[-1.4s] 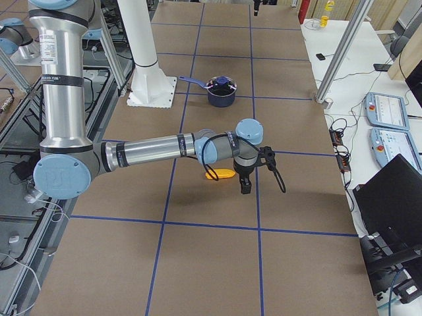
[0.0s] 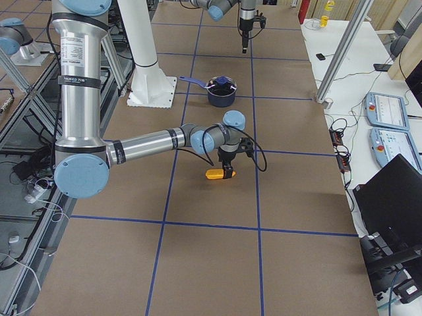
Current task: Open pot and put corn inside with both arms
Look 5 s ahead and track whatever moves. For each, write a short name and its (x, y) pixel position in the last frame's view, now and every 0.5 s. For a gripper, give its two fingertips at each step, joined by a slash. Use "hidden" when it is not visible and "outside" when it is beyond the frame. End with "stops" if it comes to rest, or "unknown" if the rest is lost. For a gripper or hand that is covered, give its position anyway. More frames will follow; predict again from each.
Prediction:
yellow corn cob: (220, 174) (220, 174) (220, 174) (222, 170) (223, 166) (232, 144) (236, 131) stops
robot's left gripper: (243, 45)/(243, 52) (241, 47)/(241, 55) (240, 47)/(240, 55) (240, 48)/(240, 55) (240, 48)/(240, 55) (234, 52)/(234, 61) (224, 63)/(221, 71) (224, 70)/(220, 79) (224, 74)/(221, 83) (222, 76)/(219, 85) (221, 78)/(218, 84)
robot's right gripper: (221, 161)/(225, 177) (215, 164)/(220, 179) (213, 167)/(217, 180) (213, 169)/(216, 177) (216, 165)/(219, 171) (227, 143)/(230, 149) (231, 127)/(233, 133) stops

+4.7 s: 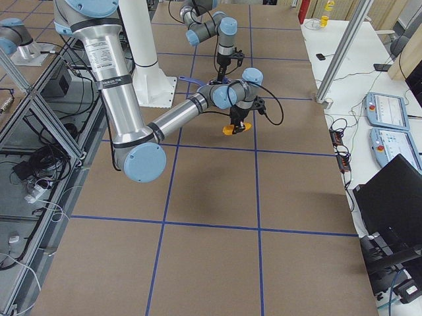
yellow corn cob: (237, 128) (236, 124) (229, 103) (225, 94) (225, 94) (224, 94) (225, 94) (226, 94) hidden hidden (226, 94)
glass lid with blue knob: (222, 84) (223, 82) (233, 67) (238, 56) (240, 49) (242, 42) (240, 41) (236, 46) stops
robot's left gripper: (221, 77)/(218, 85) (221, 78)/(219, 84) (230, 69)/(227, 75) (242, 51)/(239, 56) (248, 42)/(245, 47) (247, 34)/(243, 38) (240, 35)/(236, 39) (237, 37)/(233, 41) (244, 27)/(239, 32) (251, 1)/(247, 7) outside/(246, 0)
robot's right gripper: (231, 127)/(233, 133) (232, 122)/(234, 128) (225, 101)/(228, 106) (219, 88)/(221, 93) (215, 79)/(218, 86) (223, 69)/(229, 82) (243, 70)/(248, 85) (260, 88)/(264, 103) (262, 107)/(266, 123) (255, 139)/(258, 155) (243, 165)/(244, 184)

